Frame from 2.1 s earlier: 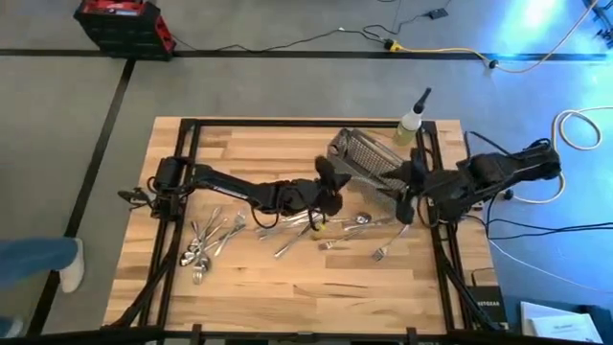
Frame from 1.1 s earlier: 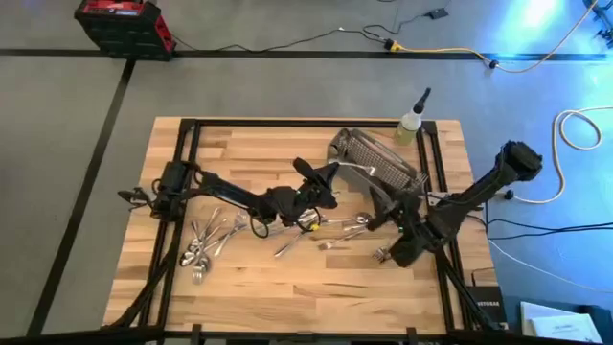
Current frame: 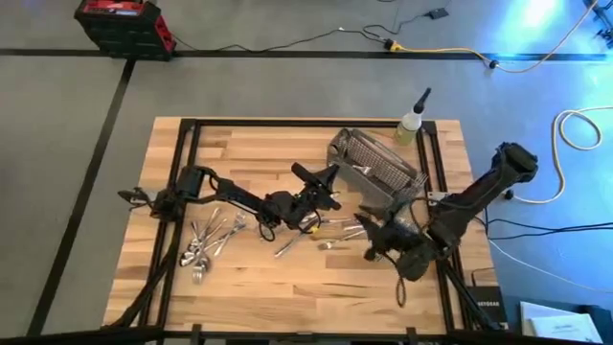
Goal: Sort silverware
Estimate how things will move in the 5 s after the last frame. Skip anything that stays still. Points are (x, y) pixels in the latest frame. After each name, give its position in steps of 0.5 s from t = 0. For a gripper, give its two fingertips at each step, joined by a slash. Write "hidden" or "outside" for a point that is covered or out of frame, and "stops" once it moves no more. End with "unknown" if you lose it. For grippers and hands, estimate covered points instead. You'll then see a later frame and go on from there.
silver fork: (351, 168) (351, 169) (351, 171) (349, 170) (349, 170) (348, 168) (347, 167) (385, 169) (404, 187) stops
left gripper: (337, 165)/(339, 167) (338, 166)/(340, 168) (338, 168)/(340, 170) (338, 169)/(341, 170) (338, 168)/(341, 170) (338, 167)/(341, 169) (337, 164)/(342, 170) (319, 161)/(329, 170) (297, 167)/(308, 177) (286, 168)/(297, 177) (286, 168)/(297, 178)
right gripper: (359, 205)/(353, 214) (362, 189)/(354, 195) (364, 173)/(354, 177) (351, 167)/(341, 173) (351, 166)/(342, 171) (348, 164)/(345, 166) (350, 161)/(347, 163) (381, 163)/(378, 165) (399, 181)/(397, 184) stops

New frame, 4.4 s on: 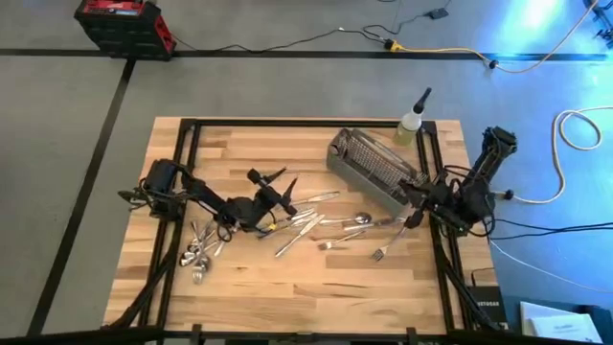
silver fork: (406, 186) (407, 189) (409, 191) (414, 198) (424, 207) (430, 219) (422, 231) (393, 220) (385, 208) (381, 205) (381, 204)
left gripper: (286, 168)/(297, 177) (286, 168)/(297, 178) (286, 169)/(297, 178) (290, 170)/(300, 180) (295, 172)/(304, 184) (300, 174)/(308, 187) (317, 182)/(323, 194) (357, 199)/(358, 205) (365, 200)/(365, 203) (372, 201)/(372, 204) (374, 199)/(374, 202)
right gripper: (400, 180)/(398, 183) (400, 182)/(398, 185) (400, 184)/(398, 187) (405, 193)/(404, 195) (413, 205)/(412, 208) (417, 218)/(417, 221) (407, 227)/(407, 230) (379, 216)/(379, 219) (372, 205)/(372, 208) stops

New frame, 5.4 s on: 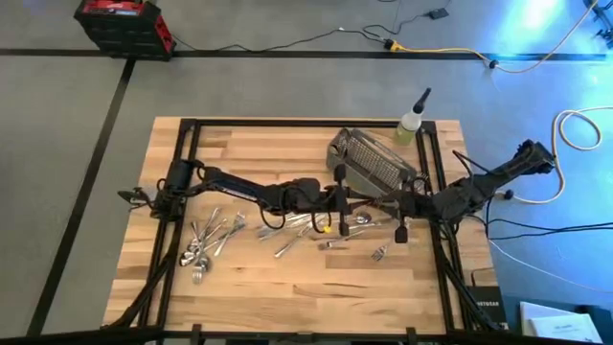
silver fork: (379, 202) (394, 178) (403, 177) (403, 184) (401, 186) stops
left gripper: (374, 198)/(374, 201) (369, 184)/(369, 187) (368, 187)/(368, 190) (359, 190)/(359, 193) (337, 197)/(337, 200) (311, 205)/(312, 208) (266, 215)/(269, 220) (237, 222)/(242, 228) (232, 225)/(238, 231) (226, 228)/(234, 234) (223, 230)/(231, 236)
right gripper: (368, 201)/(368, 204) (388, 180)/(387, 183) (398, 179)/(396, 182) (398, 184)/(395, 188) (393, 185)/(388, 192) (382, 189)/(376, 198) (345, 205)/(342, 214) (327, 214)/(325, 225) (338, 214)/(336, 226) (350, 213)/(347, 227) (364, 207)/(360, 217)

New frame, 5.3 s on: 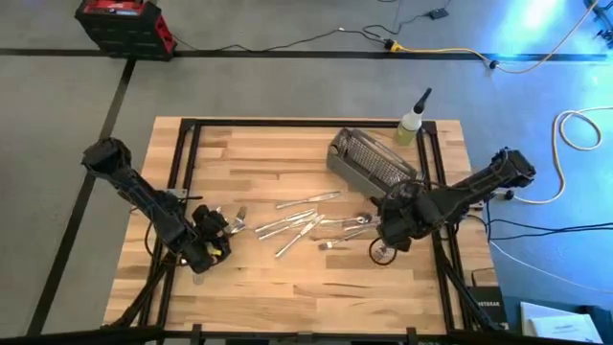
grey cutlery basket: (375, 171) (375, 171) (364, 166) (348, 159) stops
silver fork: (399, 188) (399, 188) (388, 184) (371, 177) stops
silver fork: (233, 228) (233, 228) (233, 228) (233, 228) (233, 228) (233, 228) (232, 224) (236, 225) (250, 216) (265, 207) (280, 197)
left gripper: (223, 230)/(231, 236) (224, 230)/(231, 236) (224, 230)/(232, 236) (227, 228)/(234, 235) (230, 226)/(238, 234) (230, 228)/(236, 232) (230, 227)/(234, 230) (232, 226)/(235, 229) (248, 215)/(251, 218) (264, 204)/(267, 207) (281, 194)/(283, 196)
right gripper: (376, 198)/(370, 201) (382, 193)/(374, 196) (380, 187)/(371, 192) (372, 188)/(363, 193) (373, 196)/(362, 207) (367, 201)/(361, 210) (366, 200)/(361, 209) (366, 200)/(361, 209) (351, 199)/(347, 208) (337, 198)/(333, 206) (322, 197)/(319, 205)

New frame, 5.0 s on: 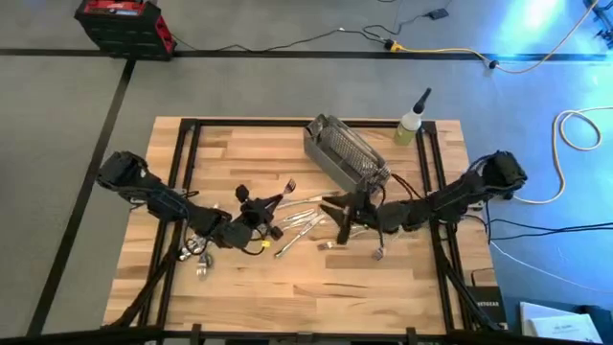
silver fork: (280, 197) (290, 193) (290, 193) (290, 193) (290, 194) (291, 193) (290, 193) (288, 194) (293, 192) (331, 185) (377, 177)
right gripper: (322, 197)/(319, 205) (301, 189)/(297, 196) (299, 186)/(295, 193) (297, 183)/(293, 189) (296, 184)/(292, 190) (294, 184)/(291, 190) (290, 185)/(288, 190) (285, 188)/(284, 192) (290, 188)/(289, 191) (329, 182)/(327, 185) (376, 177)/(374, 180)

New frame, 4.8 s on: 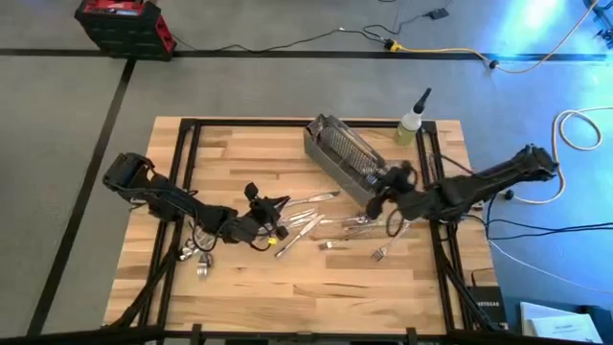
left gripper: (288, 196)/(290, 198) (288, 195)/(290, 198) (290, 197)/(291, 200) (277, 215)/(279, 219) (249, 227)/(251, 232) (218, 238)/(223, 243) (209, 246)/(215, 252) (204, 252)/(211, 257) stops
right gripper: (374, 177)/(373, 180) (379, 176)/(377, 179) (382, 167)/(375, 174) (376, 171)/(369, 181) (363, 181)/(356, 194) (343, 207)/(341, 224) (332, 228)/(334, 247) (330, 232)/(334, 249) stops

